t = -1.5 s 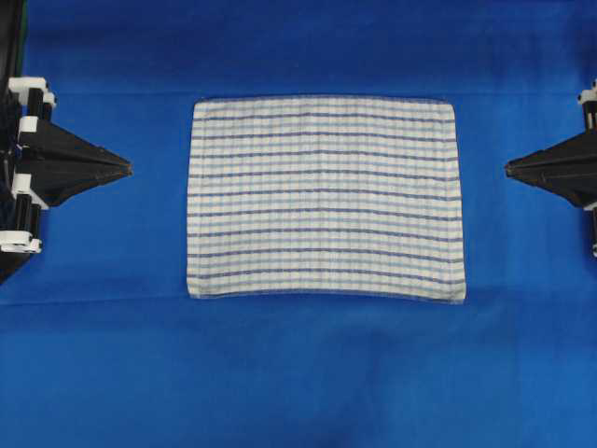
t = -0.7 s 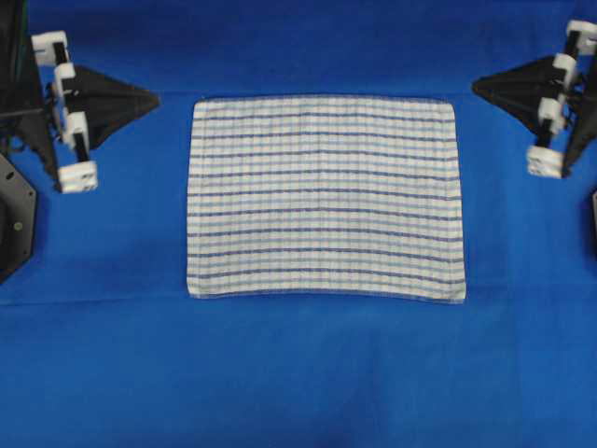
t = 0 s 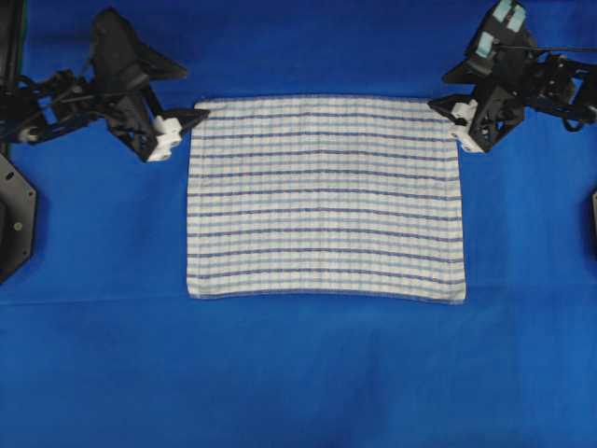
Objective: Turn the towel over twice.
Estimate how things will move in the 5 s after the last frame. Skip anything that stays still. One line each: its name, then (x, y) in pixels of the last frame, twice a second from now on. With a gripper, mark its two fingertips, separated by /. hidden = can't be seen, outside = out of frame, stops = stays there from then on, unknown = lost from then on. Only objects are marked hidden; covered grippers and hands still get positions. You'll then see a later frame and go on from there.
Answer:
blue-striped white towel: (325, 196) (325, 193) (325, 191) (324, 142) (324, 62) (322, 36) (331, 81) (329, 133) (324, 183) (323, 205) (324, 208)
robot's left gripper: (189, 64)/(214, 113) (205, 76)/(224, 110) (205, 101)/(208, 105) (218, 46)/(220, 51) outside outside (178, 33)/(181, 40) (188, 199)/(188, 205) (196, 279)/(195, 285) (202, 287)/(201, 295) (210, 268)/(198, 319)
robot's right gripper: (428, 113)/(451, 71) (425, 110)/(446, 74) (434, 100)/(442, 87) (440, 50)/(449, 37) outside outside (497, 51)/(504, 30) (480, 206)/(481, 187) (467, 281)/(468, 263) (464, 297)/(466, 280) (457, 318)/(459, 261)

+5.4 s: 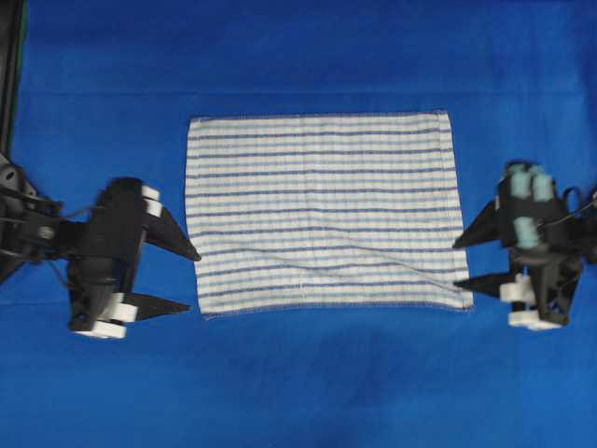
blue-striped white towel: (325, 211) (325, 211) (325, 211) (325, 211) (325, 211) (325, 211) (327, 197) (329, 124) (336, 33) (331, 12) (327, 58)
robot's left gripper: (206, 262)/(192, 317) (182, 234)/(164, 296) (190, 174)/(184, 233) (200, 106)/(212, 155) (207, 99)/(224, 147) (206, 115)/(216, 141) (207, 118)/(209, 123) (212, 29)/(214, 34) outside outside (194, 33)/(196, 39)
robot's right gripper: (459, 299)/(457, 237) (480, 256)/(477, 187) (453, 194)/(465, 132) (434, 129)/(458, 78) (428, 132)/(450, 88) (427, 134)/(443, 101) (433, 123)/(440, 107) (457, 40)/(468, 25) outside outside (481, 48)/(494, 26)

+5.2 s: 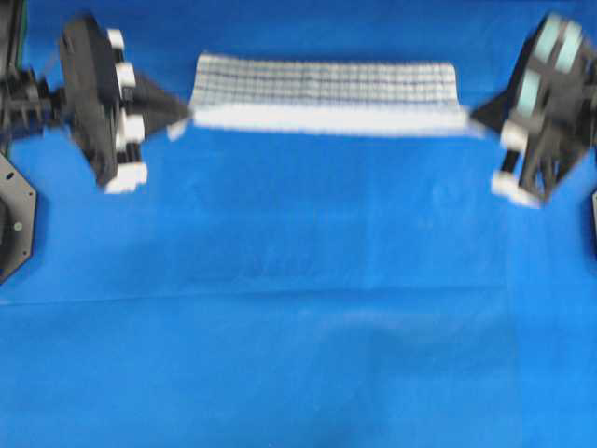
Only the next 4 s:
blue-striped white towel: (326, 96) (323, 165) (322, 183) (322, 187) (323, 197) stops
robot's left gripper: (197, 109)/(199, 115) (203, 239)/(202, 244) (208, 262)/(207, 267) (211, 250)/(205, 283) (208, 240)/(198, 293) (199, 211)/(186, 274) (147, 155)/(138, 223) (96, 132)/(92, 196) (86, 148)/(84, 207)
robot's right gripper: (471, 127)/(479, 105) (462, 242)/(465, 223) (454, 279)/(456, 260) (452, 289)/(457, 250) (448, 290)/(456, 234) (468, 243)/(475, 177) (533, 173)/(548, 100) (577, 155)/(592, 90) (562, 176)/(573, 118)

